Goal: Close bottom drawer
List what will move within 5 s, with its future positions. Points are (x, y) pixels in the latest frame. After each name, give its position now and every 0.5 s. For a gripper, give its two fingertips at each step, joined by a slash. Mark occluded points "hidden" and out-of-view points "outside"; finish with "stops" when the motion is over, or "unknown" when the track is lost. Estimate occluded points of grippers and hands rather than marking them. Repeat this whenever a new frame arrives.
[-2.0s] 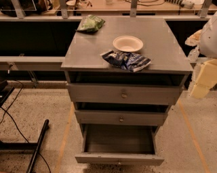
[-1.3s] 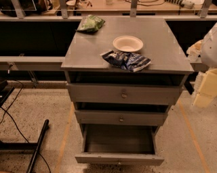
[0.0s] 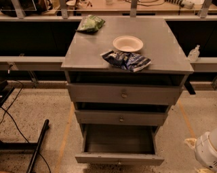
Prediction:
robot gripper: (184, 141)/(195, 169) (181, 145)/(191, 171) (177, 151)/(186, 172) (173, 157)/(182, 172) (169, 164)/(177, 172) (155, 160)/(165, 172) (145, 158)/(154, 172) (143, 160)/(152, 172) (141, 163)/(150, 172) (141, 165)/(150, 172) (141, 169)/(148, 172)

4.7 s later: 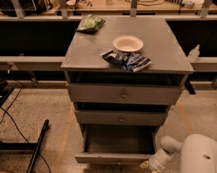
robot gripper: (140, 166)/(149, 172) (141, 171)/(148, 172) (141, 172)/(147, 172) (141, 172)/(146, 172) (142, 172)/(145, 172) (140, 172)/(142, 172) (138, 172)/(140, 172) (136, 172)/(137, 172) (134, 172)/(135, 172) (134, 169)/(135, 171) (133, 167)/(134, 169)

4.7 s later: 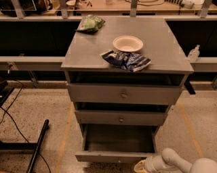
gray wooden drawer with knob: (119, 143) (119, 142) (119, 140) (119, 139) (119, 138) (118, 137) (118, 136) (118, 135) (118, 134) stops
robot gripper: (134, 168)/(135, 170) (133, 166)/(134, 168) (132, 163)/(133, 165) (131, 161)/(132, 163) (130, 159)/(131, 161) (129, 157)/(130, 159) (129, 157)/(130, 159) (129, 156)/(129, 158) (128, 153)/(129, 155) stops

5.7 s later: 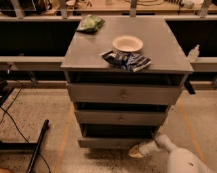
robot gripper: (129, 153)/(129, 155) (128, 150)/(129, 152) (128, 149)/(129, 151) (128, 149)/(129, 151) (128, 150)/(129, 152) (128, 152)/(128, 154) (127, 151)/(127, 153) (125, 148)/(126, 150) (124, 146)/(125, 148) (124, 145)/(125, 147) (123, 144)/(124, 146)

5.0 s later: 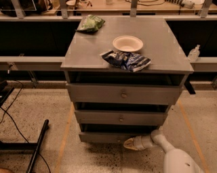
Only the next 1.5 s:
robot gripper: (123, 144)/(124, 146) (124, 142)/(125, 144) (124, 141)/(125, 143) (125, 140)/(125, 142)

